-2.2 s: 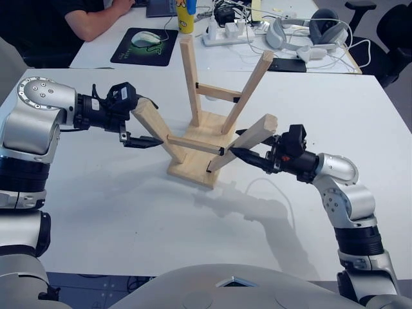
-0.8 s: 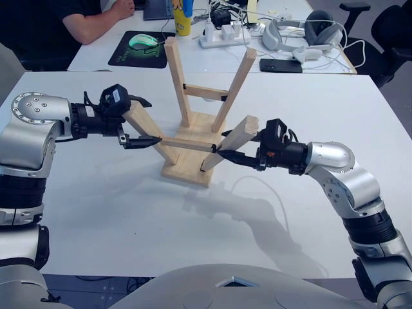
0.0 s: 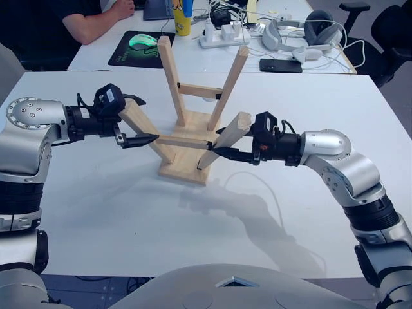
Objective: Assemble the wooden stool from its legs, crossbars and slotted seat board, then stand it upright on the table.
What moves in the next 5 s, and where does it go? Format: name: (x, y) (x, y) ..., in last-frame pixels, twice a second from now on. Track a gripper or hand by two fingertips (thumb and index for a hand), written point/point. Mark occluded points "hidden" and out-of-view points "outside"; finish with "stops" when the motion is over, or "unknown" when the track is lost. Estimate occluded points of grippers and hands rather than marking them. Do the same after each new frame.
wooden stool: (187, 118) (183, 117) (183, 113) (195, 110) (197, 108) (197, 106) (195, 105) (192, 104) stops
left gripper: (159, 136)/(146, 103) (158, 134)/(144, 101) (167, 129)/(150, 97) (183, 137)/(168, 101) (191, 130)/(174, 92) (197, 119)/(178, 79) (191, 94)/(166, 56) (175, 63)/(143, 32) (189, 83)/(161, 53) stops
right gripper: (212, 149)/(216, 131) (204, 145)/(208, 128) (205, 140)/(209, 123) (207, 164)/(215, 148) (224, 152)/(230, 140) (244, 131)/(248, 125) (255, 84)/(257, 81) (250, 13)/(253, 11) (242, 5)/(246, 4) (243, 0)/(248, 0) outside

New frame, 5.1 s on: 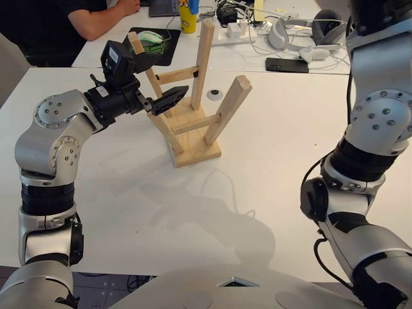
wooden stool: (191, 102) (190, 100) (186, 96) stops
left gripper: (189, 87)/(161, 56) (180, 81)/(149, 51) (147, 72)/(108, 52) (124, 86)/(85, 84) (127, 85)/(105, 84) (131, 84)/(124, 84) (81, 91)/(78, 91) (112, 103)/(109, 103) (129, 110)/(126, 109) stops
right gripper: outside (230, 39)/(234, 37) (266, 36)/(270, 36) (261, 89)/(264, 89) (249, 82)/(253, 81) (238, 74)/(241, 73) (286, 91)/(289, 90) (244, 114)/(247, 112) (219, 113)/(221, 110) outside outside

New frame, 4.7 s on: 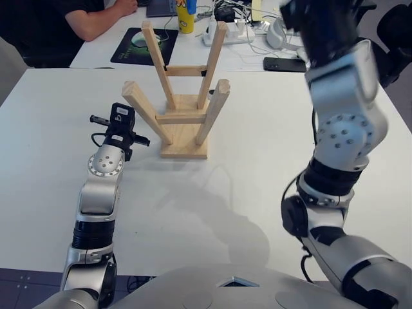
wooden stool: (182, 97) (185, 97) (189, 97) (191, 97) (185, 101) (180, 109) (177, 112) (176, 113) (175, 113) (178, 127) (196, 162)
left gripper: (127, 109)/(124, 109) (131, 111)/(128, 111) (135, 113)/(132, 113) (135, 115)/(132, 114) (126, 117)/(123, 116) (100, 119)/(97, 119) (111, 127)/(108, 126) (124, 148)/(122, 146) (144, 158)/(143, 155) (139, 169)/(138, 166) (147, 196)/(147, 194)
right gripper: outside outside outside outside (212, 113)/(214, 110) (206, 147)/(207, 144) (233, 140)/(234, 137) (232, 133)/(234, 130) (225, 135)/(226, 132) (225, 158)/(226, 156) (243, 201)/(243, 198)

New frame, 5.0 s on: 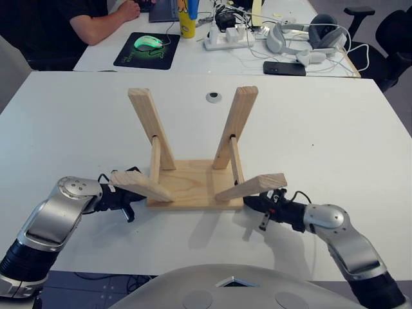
wooden stool: (196, 162) (198, 166) (198, 169) (196, 166) (195, 147) (195, 135) (198, 137) (200, 140) stops
left gripper: (147, 196)/(147, 194) (141, 199)/(140, 197) (141, 203)/(140, 201) (147, 207)/(147, 205) (140, 198)/(140, 196) (136, 185)/(136, 182) (139, 186)/(138, 184) (141, 188)/(140, 186) (145, 188)/(144, 186) (149, 186)/(149, 183) (149, 184)/(148, 182)
right gripper: (243, 201)/(243, 198) (246, 207)/(247, 205) (246, 213)/(247, 210) (245, 212)/(245, 209) (250, 198)/(250, 196) (254, 185)/(255, 182) (252, 186)/(253, 184) (250, 188)/(251, 185) (248, 189)/(248, 187) stops

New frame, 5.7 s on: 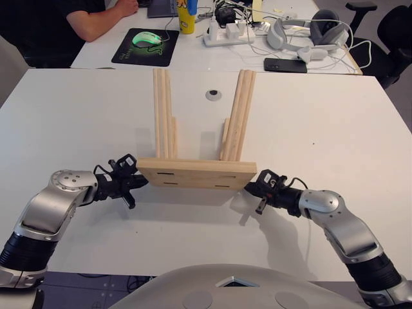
wooden stool: (198, 140) (197, 140) (196, 139) (197, 139) (199, 136) (200, 122) (202, 106) (200, 89) (201, 83) (200, 89) (200, 89)
left gripper: (149, 182)/(148, 179) (147, 181)/(147, 179) (146, 181)/(145, 178) (146, 181)/(145, 178) (146, 178)/(146, 175) (141, 161)/(141, 159) (138, 137)/(137, 134) (135, 112)/(135, 110) (138, 97)/(138, 95) (134, 98)/(133, 97) (105, 87)/(102, 87)
right gripper: (244, 187)/(245, 185) (244, 186)/(245, 184) (244, 185)/(245, 182) (245, 184)/(245, 182) (248, 181)/(248, 179) (252, 167)/(252, 165) (257, 144)/(258, 141) (263, 115)/(263, 112) (263, 97)/(264, 94) (269, 96)/(271, 94) (296, 98)/(299, 98)

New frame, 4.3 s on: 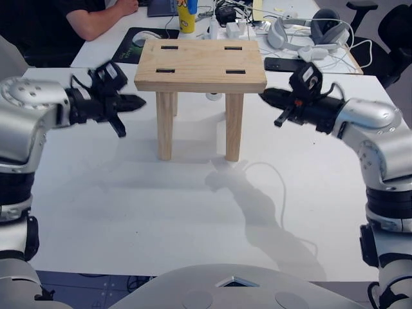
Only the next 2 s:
left gripper: (146, 103)/(145, 100) (117, 92)/(114, 91) (98, 69)/(94, 69) (102, 52)/(100, 52) (110, 52)/(107, 52)
right gripper: (259, 95)/(259, 92) (285, 97)/(288, 96) (303, 89)/(306, 89) (297, 77)/(300, 78) (290, 78)/(294, 78)
human hand: (131, 0)/(138, 1) (130, 0)/(138, 1) (130, 0)/(138, 0) (143, 19)/(145, 22) (151, 32)/(152, 37)

